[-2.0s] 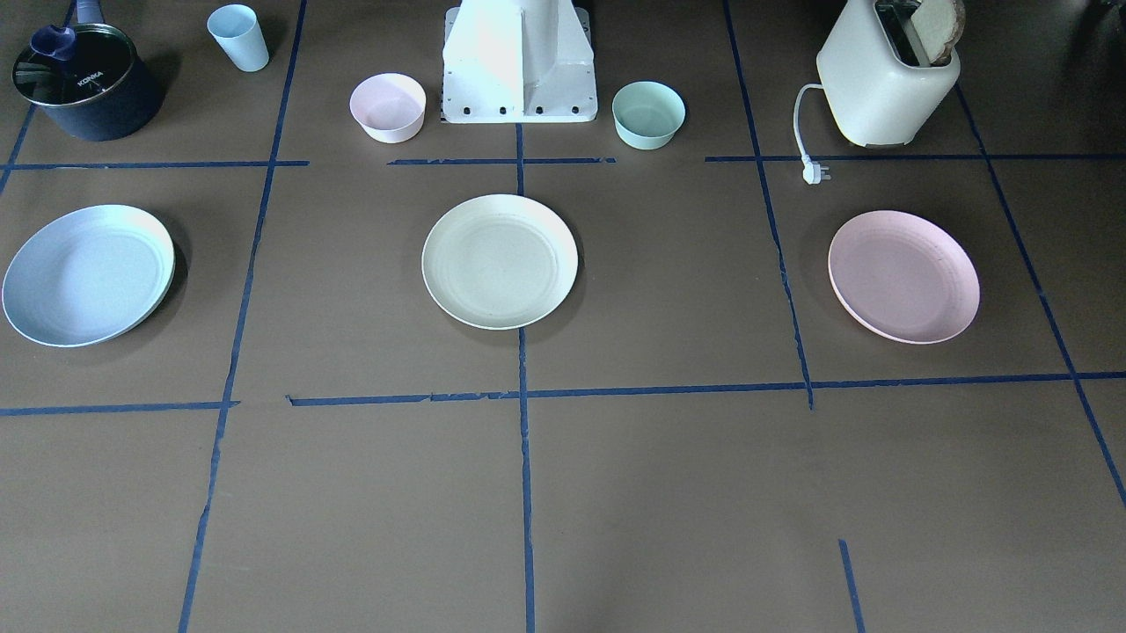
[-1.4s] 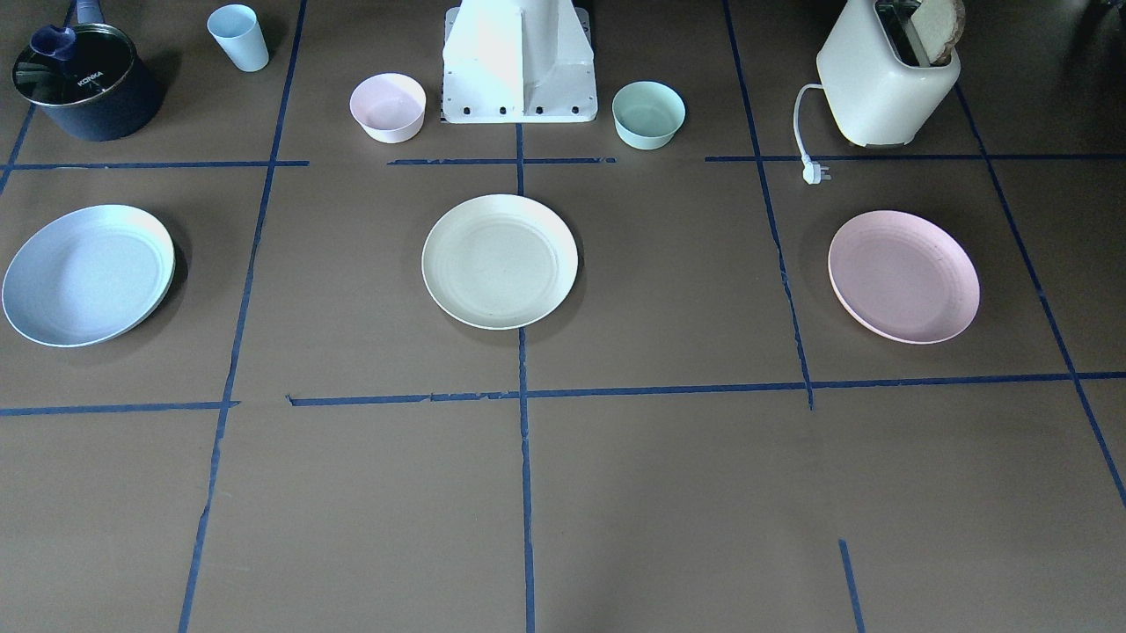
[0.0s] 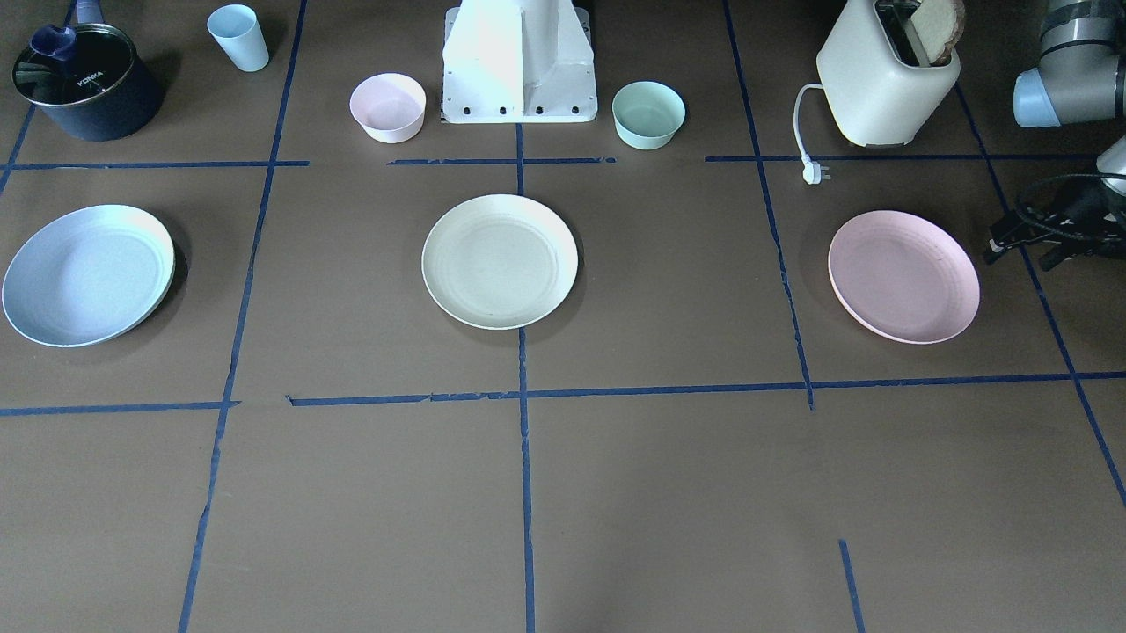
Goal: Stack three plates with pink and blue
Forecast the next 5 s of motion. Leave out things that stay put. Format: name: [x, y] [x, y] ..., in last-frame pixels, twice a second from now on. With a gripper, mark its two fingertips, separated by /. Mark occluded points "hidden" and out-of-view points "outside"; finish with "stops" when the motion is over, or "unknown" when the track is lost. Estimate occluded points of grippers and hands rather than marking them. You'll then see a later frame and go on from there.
pink plate: [903, 276] [903, 276] [902, 276] [885, 271] [762, 264] [629, 256] [541, 252] [526, 255] [510, 257] [500, 258] [500, 258]
robot's left gripper: [1037, 268]/[984, 261] [999, 271]/[951, 269] [979, 273]/[947, 272] [948, 269]/[945, 269] [872, 268]/[870, 268] [725, 260]/[722, 260] [585, 237]/[582, 237] [561, 232]/[558, 231] [571, 248]/[567, 247] [626, 262]/[584, 254] [828, 312]/[770, 292]

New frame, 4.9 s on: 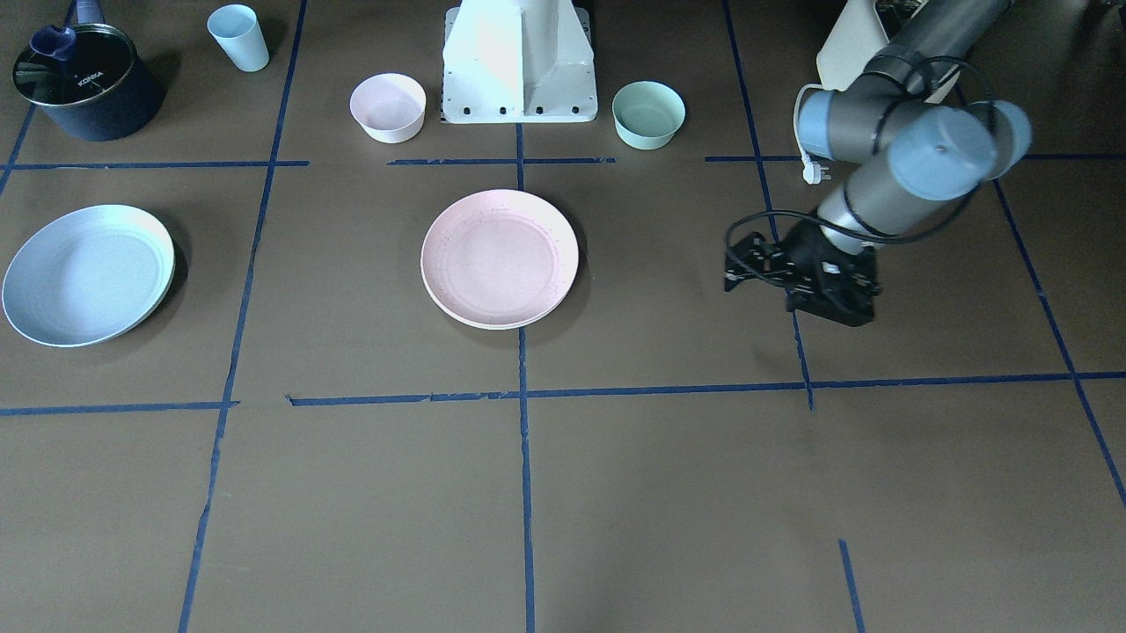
light blue plate: [88, 274] [88, 274] [88, 274] [88, 274] [88, 274] [90, 274] [110, 271] [158, 264] [206, 256] [336, 254] [456, 253]
robot's left gripper: [782, 306]/[726, 288] [1037, 283]/[969, 262] outside/[1117, 169] outside/[1118, 154] outside/[1113, 153] stops
robot's right gripper: outside outside outside outside [12, 285]/outside [31, 286]/outside [24, 288]/[16, 289] [43, 277]/[40, 277] [113, 265]/[110, 266] [256, 257]/[253, 258] [391, 249]/[388, 249]

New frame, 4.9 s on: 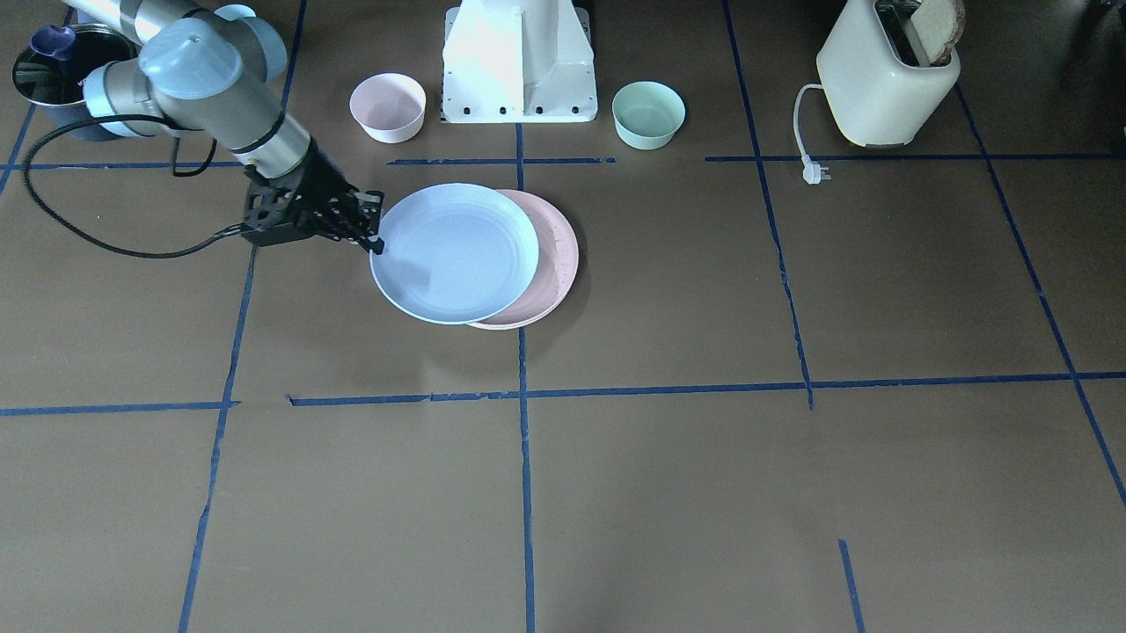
light blue plate: [454, 253] [468, 254] [481, 254] [495, 255] stops
robot's right gripper: [373, 253]/[370, 253] [425, 238]/[421, 239] [419, 256]/[374, 257] [259, 298]/[185, 304] outside outside outside stops

